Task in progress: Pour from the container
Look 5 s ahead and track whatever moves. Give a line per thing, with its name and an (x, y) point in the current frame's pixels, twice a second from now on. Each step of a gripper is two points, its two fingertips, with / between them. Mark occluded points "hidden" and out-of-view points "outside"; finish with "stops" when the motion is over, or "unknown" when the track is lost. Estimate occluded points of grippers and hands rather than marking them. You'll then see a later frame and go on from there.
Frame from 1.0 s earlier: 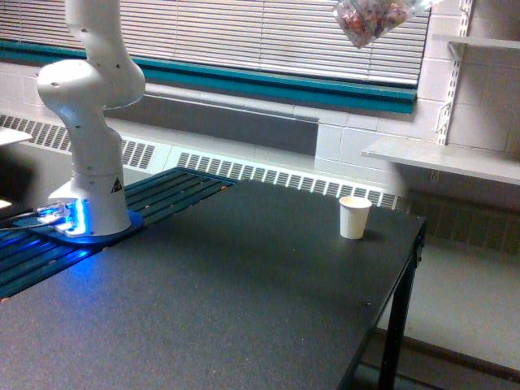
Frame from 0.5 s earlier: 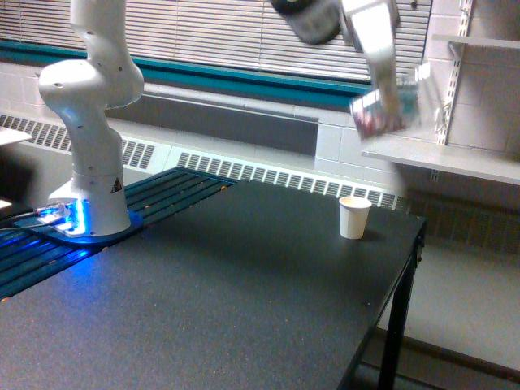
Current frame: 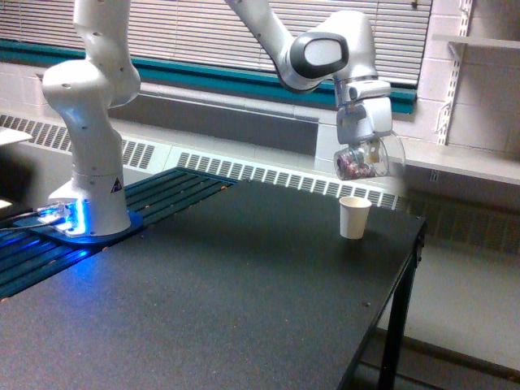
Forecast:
clear plastic container: (371, 158) (357, 159) (343, 159) (332, 162) (333, 171) (341, 179) (341, 183) (331, 188) (330, 188) (336, 184) (337, 182)
colorful beads: (355, 168) (342, 168) (328, 168) (318, 170) (321, 178) (329, 185) (330, 190) (321, 195) (321, 195) (327, 192) hidden
gripper: (367, 161)/(365, 162) (364, 135)/(362, 136) (340, 151)/(338, 151) (329, 163)/(327, 163) (328, 172)/(326, 172) (341, 178)/(339, 178) (340, 183)/(338, 183) (330, 190)/(328, 190) (328, 190)/(326, 190) (334, 186)/(332, 186) (335, 184)/(333, 185)

